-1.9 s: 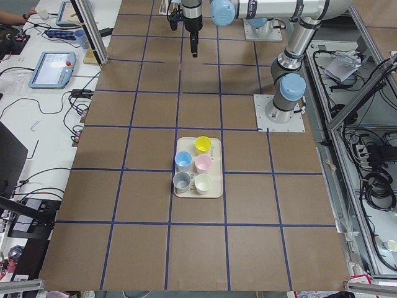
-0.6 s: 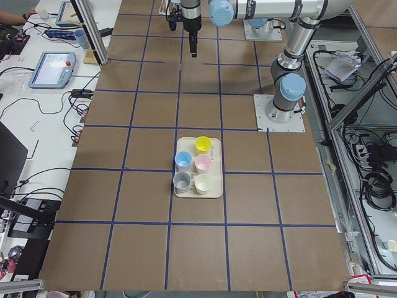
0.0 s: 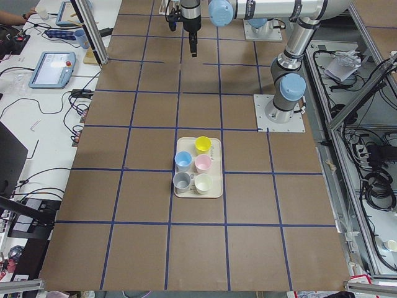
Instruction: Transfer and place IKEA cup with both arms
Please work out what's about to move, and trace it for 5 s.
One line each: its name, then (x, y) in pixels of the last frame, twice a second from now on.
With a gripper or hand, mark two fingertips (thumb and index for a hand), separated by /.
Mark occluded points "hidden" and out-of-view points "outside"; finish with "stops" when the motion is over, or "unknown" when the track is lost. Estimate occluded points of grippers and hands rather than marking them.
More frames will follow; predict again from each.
robot's left gripper: (194, 57)/(194, 45) (195, 57)/(194, 44) (195, 56)/(194, 43) (194, 48)/(192, 33) (193, 22)/(186, 2) (187, 2)/outside outside outside outside outside outside

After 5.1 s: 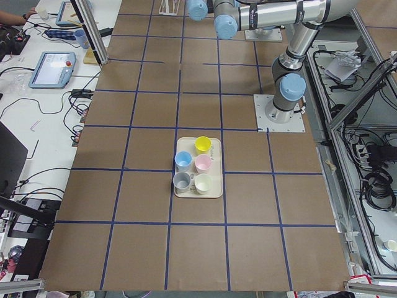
light blue cup: hidden hidden hidden hidden hidden hidden hidden (190, 39) (188, 70) (187, 101) (180, 125)
robot's left gripper: outside outside outside outside outside outside (184, 5)/(183, 4) (185, 34)/(185, 34) (189, 66)/(189, 65) (189, 98)/(189, 97) (184, 121)/(184, 121)

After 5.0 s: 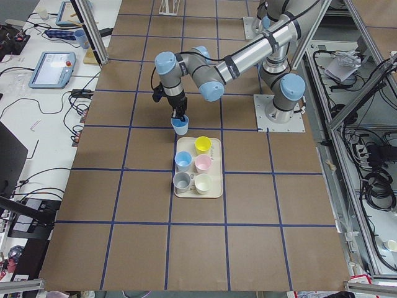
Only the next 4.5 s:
light blue cup: (180, 125) (181, 132) (181, 139) (182, 144) stops
human hand: outside outside outside outside (22, 9)/(26, 7) (23, 12)/(26, 12) (23, 16)/(27, 18) stops
robot's left gripper: (184, 121)/(184, 121) (183, 136)/(183, 136) (185, 142)/(186, 141) (187, 142)/(188, 141) (187, 143)/(193, 131) (182, 126)/(188, 110) (177, 82)/(182, 68) (185, 57)/(189, 45) (196, 52)/(199, 40) (197, 54)/(200, 41)

